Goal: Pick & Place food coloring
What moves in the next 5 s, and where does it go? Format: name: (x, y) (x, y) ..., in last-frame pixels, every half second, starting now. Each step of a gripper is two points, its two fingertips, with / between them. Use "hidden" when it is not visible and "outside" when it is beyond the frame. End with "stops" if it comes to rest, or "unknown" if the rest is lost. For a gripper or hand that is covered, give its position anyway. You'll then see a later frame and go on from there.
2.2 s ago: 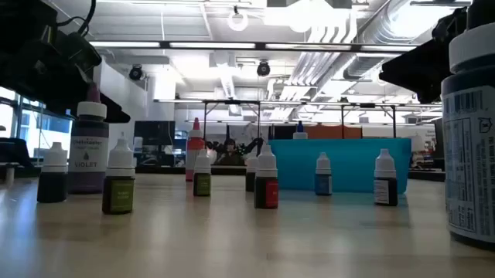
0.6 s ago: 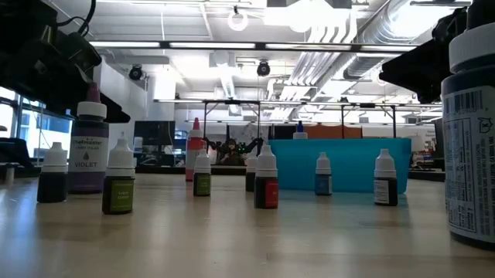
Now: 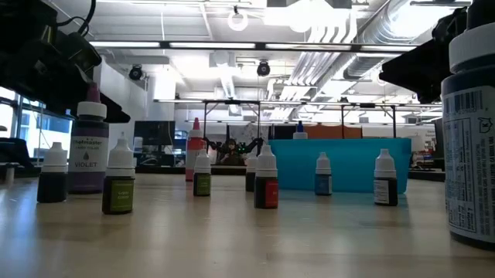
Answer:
red food coloring bottle: (196, 152) (196, 152) (196, 152) (196, 152) (196, 152) (196, 152) (196, 152) (196, 152) (196, 152) (199, 149) (216, 127)
robot's left gripper: (129, 118)/(120, 109) (129, 118)/(120, 109) (129, 118)/(120, 109) (133, 115)/(127, 107) (138, 105)/(132, 99) (148, 83)/(148, 77) (169, 112)/(170, 108) (195, 119)/(197, 116) (203, 134)/(207, 133) (208, 130)/(210, 130) (227, 103)/(228, 103)
robot's right gripper: (383, 70)/(380, 77) (383, 70)/(380, 76) (383, 70)/(380, 77) (383, 70)/(380, 77) (383, 71)/(380, 76) (384, 46)/(381, 56) (382, 48)/(381, 58) stops

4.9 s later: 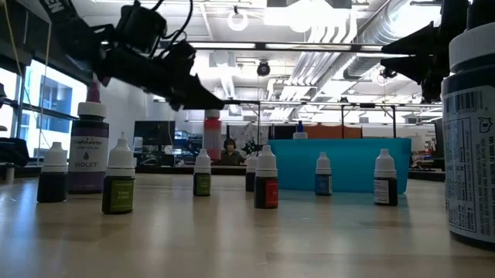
red food coloring bottle: (212, 132) (242, 92) (292, 110) (291, 144) (286, 152) stops
blue plastic bin: (339, 165) (339, 165) (339, 165) (328, 165) (321, 165) stops
robot's left gripper: (225, 105)/(226, 105) (252, 59)/(252, 57) (300, 79)/(301, 78) (298, 117)/(300, 116) (293, 118)/(298, 118) (272, 93)/(278, 93) (195, 59)/(192, 53) (170, 39)/(165, 27) (187, 43)/(185, 33) (190, 41)/(188, 32) (190, 44)/(189, 37)
robot's right gripper: (382, 52)/(382, 62) (382, 54)/(382, 64) (382, 55)/(382, 64) (381, 55)/(382, 65) (381, 55)/(382, 65) (380, 66)/(382, 75) (372, 27)/(370, 38) (321, 83)/(325, 88) (298, 124)/(304, 127) (291, 127)/(296, 129) (293, 130)/(294, 131)

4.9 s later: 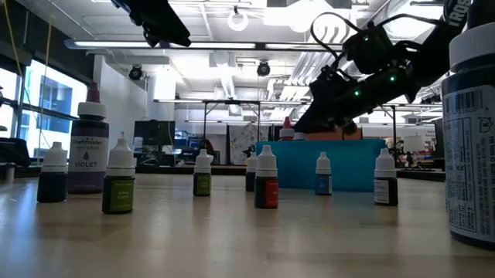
blue food coloring bottle: (300, 153) (306, 116) (309, 116) (304, 151) stops
robot's left gripper: (190, 44)/(189, 37) (190, 45)/(189, 38) (190, 45)/(190, 37) (190, 46)/(190, 39) (186, 48)/(185, 39) (107, 67)/(95, 52) (102, 107)/(87, 101) (97, 116)/(81, 109) (100, 111)/(85, 103) (109, 94)/(91, 84) (111, 102)/(92, 92)
robot's right gripper: (294, 131)/(295, 132) (297, 92)/(298, 93) (311, 96)/(312, 97) (297, 127)/(299, 127) (292, 116)/(298, 118) (298, 60)/(300, 68) (298, 54)/(300, 61) stops

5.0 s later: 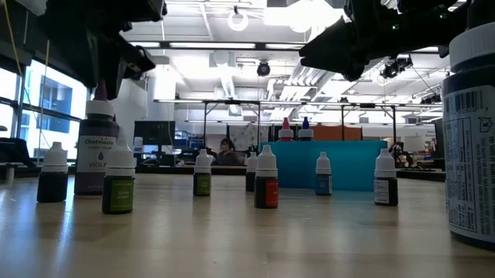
violet food coloring bottle: (97, 143) (105, 143) (99, 141) (198, 106) (263, 115) (273, 114) (276, 134) (281, 141) (275, 154) stops
blue plastic bin: (323, 165) (323, 165) (323, 165) (323, 165) (322, 164) (324, 165) (320, 165) (315, 165) (310, 164) stops
robot's left gripper: (111, 102)/(92, 92) (121, 113)/(106, 108) (116, 101)/(113, 100) (217, 12)/(216, 10) (264, 90)/(265, 89) (274, 84)/(274, 83) (277, 102)/(278, 101) (281, 117)/(282, 117) (278, 124)/(279, 125) (273, 125)/(274, 127) (276, 100)/(279, 101)
robot's right gripper: (298, 53)/(300, 61) (298, 54)/(300, 61) (298, 54)/(300, 61) (297, 49)/(299, 56) (299, 54)/(302, 60) (300, 63)/(304, 68) (300, 63)/(304, 68) (300, 64)/(304, 69) (300, 64)/(304, 69) (299, 60)/(302, 65) (299, 59)/(301, 65)

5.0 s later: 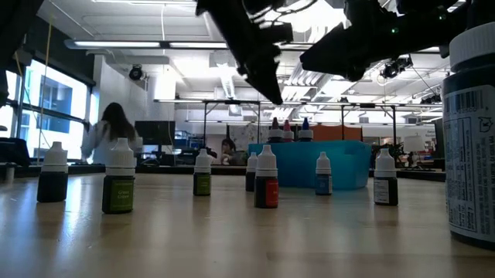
dark food coloring bottle: (478, 135) (478, 135) (478, 135) (478, 135) (478, 135) (480, 135) (469, 135) (432, 107) (312, 45) (282, 81) (289, 106)
robot's left gripper: (276, 100)/(279, 101) (223, 50)/(224, 44) (170, 37)/(169, 31) (160, 51)/(158, 42) stops
robot's right gripper: (299, 59)/(301, 65) (324, 22)/(311, 35) outside/(348, 8) outside outside outside (488, 6)/(445, 18) outside outside (261, 52)/(260, 53) (271, 82)/(271, 82)

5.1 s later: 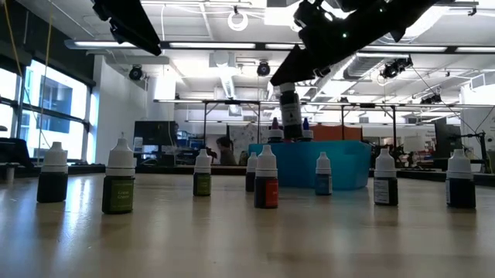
dark food coloring bottle: (291, 110) (286, 134) hidden hidden hidden hidden hidden hidden hidden hidden hidden
blue plastic bin: (310, 164) (310, 164) (310, 164) (310, 164) (311, 165) (313, 165) (313, 165) (313, 165) (315, 165) (318, 165) (321, 165)
robot's right gripper: (271, 83)/(272, 84) (263, 116)/(265, 115) (265, 107)/(266, 106) (317, 129)/(315, 128) (340, 174)/(336, 171) (344, 180)/(339, 177) (337, 151)/(334, 149) (344, 140)/(340, 139) (353, 183)/(343, 177) (357, 179)/(350, 176) (358, 152)/(350, 150)

